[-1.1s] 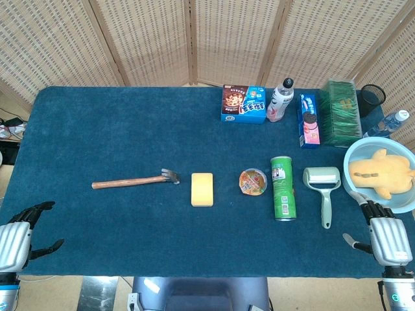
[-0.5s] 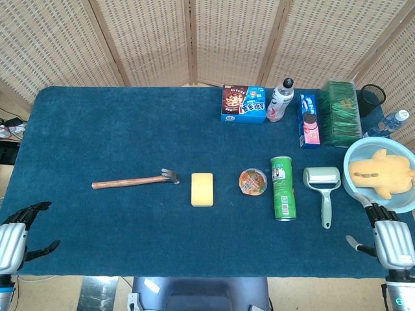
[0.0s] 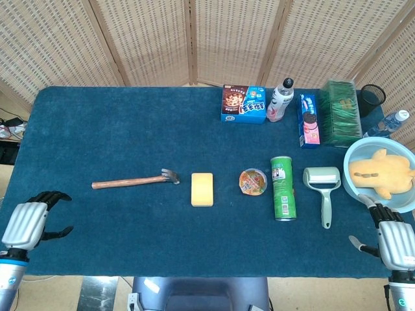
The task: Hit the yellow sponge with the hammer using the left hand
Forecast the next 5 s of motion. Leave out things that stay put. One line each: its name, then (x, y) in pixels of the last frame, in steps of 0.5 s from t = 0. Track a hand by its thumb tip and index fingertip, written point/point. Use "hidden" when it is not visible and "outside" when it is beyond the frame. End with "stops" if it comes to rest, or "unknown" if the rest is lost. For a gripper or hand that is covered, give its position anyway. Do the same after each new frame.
wooden-handled claw hammer: (136, 181) (136, 181) (136, 181) (136, 181) (136, 181) (136, 181) (135, 180) (133, 174) (136, 177) (160, 174) (164, 180)
left robot hand: (73, 227)/(71, 199) (105, 204)/(106, 180) (130, 192)/(131, 171) (147, 187)/(148, 168) (154, 186)/(156, 174) (153, 185)/(156, 176) (154, 183)/(158, 174) (154, 178)/(158, 166) (159, 181)/(165, 170) (178, 181)/(187, 168) (182, 187)/(190, 174)
right robot hand: (350, 236)/(359, 195) (353, 235)/(364, 195) (355, 234)/(367, 194) (357, 233)/(369, 193) (359, 234)/(372, 194) (361, 235)/(373, 195) (363, 237)/(375, 196) (364, 238)/(377, 197) (365, 238)/(379, 198) (373, 240)/(389, 201) (375, 242)/(391, 203)

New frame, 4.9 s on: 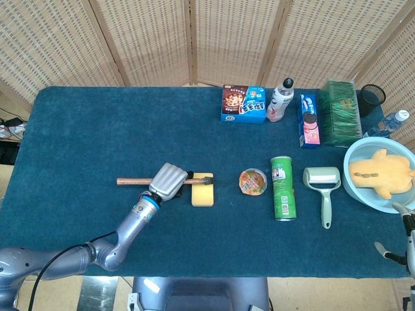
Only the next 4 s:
wooden-handled claw hammer: (165, 181) (157, 175) (156, 183) (161, 178) (141, 184) (132, 190) (138, 193) stops
left robot hand: (182, 189)/(192, 176) (179, 180)/(185, 168) (174, 188)/(182, 176) (174, 189)/(181, 173) (157, 192)/(163, 176) (150, 195)/(156, 174) (156, 199)/(162, 159) (132, 203)/(132, 160) (78, 225)/(64, 179)
right robot hand: (375, 242)/(392, 203) (372, 242)/(388, 202) (372, 242)/(388, 203) (374, 243)/(391, 204) (369, 242)/(385, 203) (367, 241)/(383, 202) (367, 240)/(383, 201) (357, 234)/(368, 194) (337, 233)/(339, 195)

